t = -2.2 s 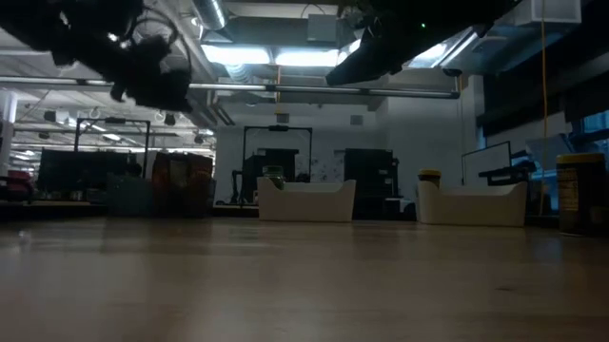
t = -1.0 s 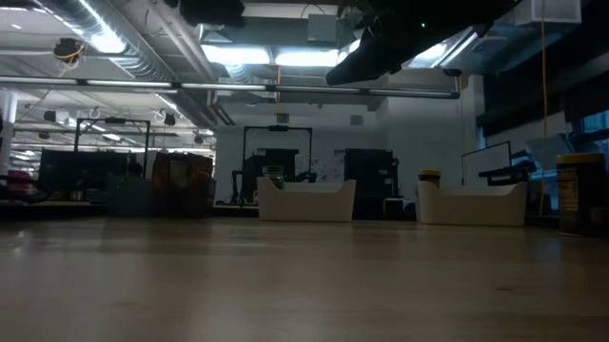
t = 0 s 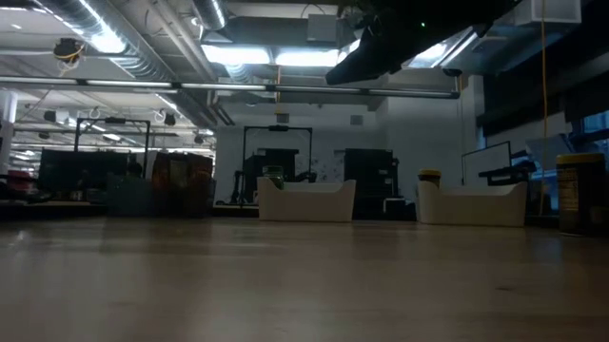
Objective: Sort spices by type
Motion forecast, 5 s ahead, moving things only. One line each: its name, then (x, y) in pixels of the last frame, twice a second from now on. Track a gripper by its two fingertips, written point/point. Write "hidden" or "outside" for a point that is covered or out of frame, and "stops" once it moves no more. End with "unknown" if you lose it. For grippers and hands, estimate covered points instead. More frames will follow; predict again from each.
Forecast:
robot's right gripper: (327, 79)/(328, 82) (325, 75)/(327, 79) (325, 76)/(327, 79) (324, 74)/(326, 77) (321, 67)/(324, 72) stops

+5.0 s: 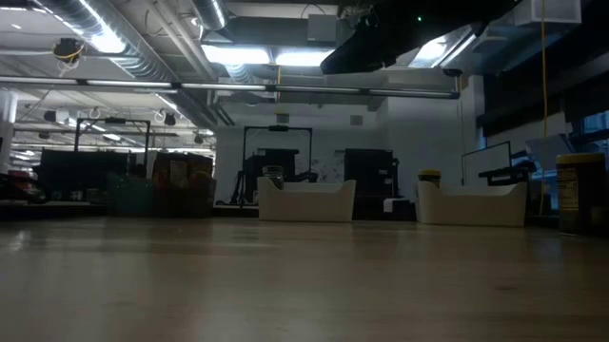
clear jar of green herbs: hidden hidden hidden hidden (150, 116) (197, 101) (261, 81) (270, 81) (270, 78) (274, 88) (281, 111)
robot's left gripper: outside outside outside outside (122, 79)/(104, 70) (200, 76)/(192, 73) (260, 62)/(258, 56) (267, 59)/(266, 53) (287, 48)/(287, 41) (281, 64)/(282, 60) (294, 87)/(298, 87)
robot's right gripper: (321, 67)/(324, 71) (321, 67)/(324, 71) (321, 67)/(324, 71) (321, 67)/(324, 71) (329, 82)/(331, 86) (331, 66)/(325, 79) (310, 76)/(307, 83) (301, 95)/(301, 95) (291, 97)/(290, 98) (317, 103)/(317, 103) (358, 115)/(358, 115)

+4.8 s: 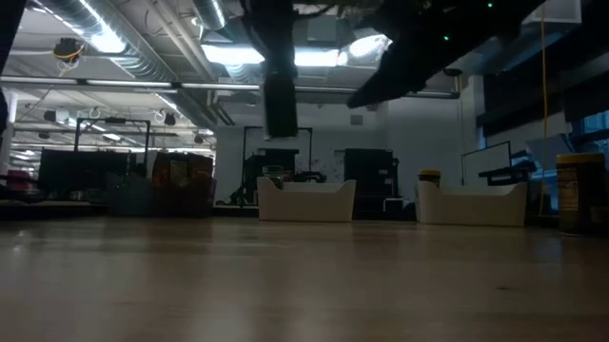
clear jar of green herbs: (280, 104) (284, 123) (281, 146) (279, 169) (277, 183) stops
robot's left gripper: (289, 79)/(292, 77) (289, 100)/(296, 101) (283, 129)/(293, 130) (281, 150)/(293, 151) (278, 171)/(290, 174) (273, 172)/(288, 176) (280, 150)/(295, 152) (288, 90)/(301, 86) (286, 35)/(292, 23) (287, 1)/outside outside
robot's right gripper: (349, 107)/(349, 107) (360, 118)/(360, 118) (361, 119)/(361, 119) stops

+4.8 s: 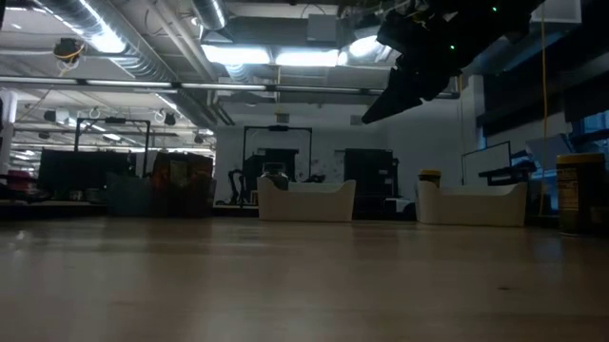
robot's left gripper: outside (302, 6)/outside (200, 5)/outside outside outside outside outside outside outside outside outside
robot's right gripper: (363, 122)/(363, 122) (363, 122)/(363, 122) (363, 122)/(363, 122) (361, 120)/(361, 119) (343, 92)/(343, 92) (339, 83)/(339, 83) stops

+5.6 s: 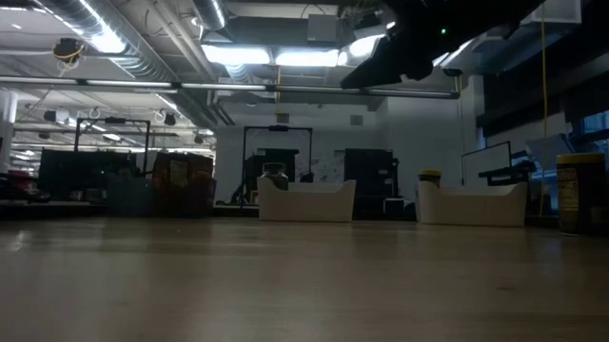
brown spice jar with yellow lid: hidden (53, 149) (198, 160) (236, 169) (273, 179) (304, 186) (304, 186) (303, 181) (321, 154) (339, 154) (349, 165)
robot's left gripper: outside (76, 143)/(36, 142) (208, 161)/(196, 158) (288, 151)/(289, 148) (311, 179)/(313, 179) (310, 181)/(313, 180) (313, 180)/(314, 178) (311, 177)/(310, 175) (325, 150)/(327, 144) (363, 147)/(368, 142) (364, 149)/(370, 144)
robot's right gripper: (342, 86)/(342, 85) (363, 47)/(362, 48) (400, 47)/(400, 47) (414, 75)/(414, 75) (445, 85)/(444, 85) (445, 86)/(445, 86) (445, 86)/(444, 86) (443, 85)/(443, 85) stops

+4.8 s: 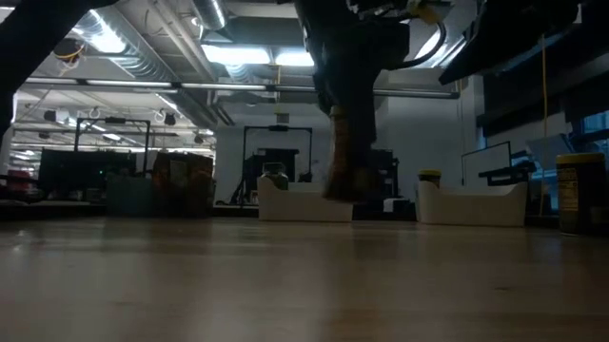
brown spice jar with yellow lid: (350, 155) (348, 181) (349, 183) (376, 177) (382, 179) (381, 183) stops
robot's left gripper: (364, 147)/(370, 142) (361, 169)/(367, 167) (356, 174)/(362, 172) (386, 164)/(398, 160) (383, 166)/(397, 161) (385, 170)/(401, 163) (379, 164)/(400, 151) (326, 70)/(333, 55) (303, 75)/(307, 58) (306, 63)/(310, 52) (275, 82)/(272, 72)
robot's right gripper: (441, 83)/(441, 83) (441, 83)/(441, 83) (441, 82)/(441, 82) (456, 83)/(455, 83) (456, 82)/(455, 83) (456, 82)/(455, 83) (456, 82)/(455, 83) (456, 82)/(455, 83) (447, 65)/(446, 66) (408, 21)/(408, 22) (386, 77)/(380, 94)

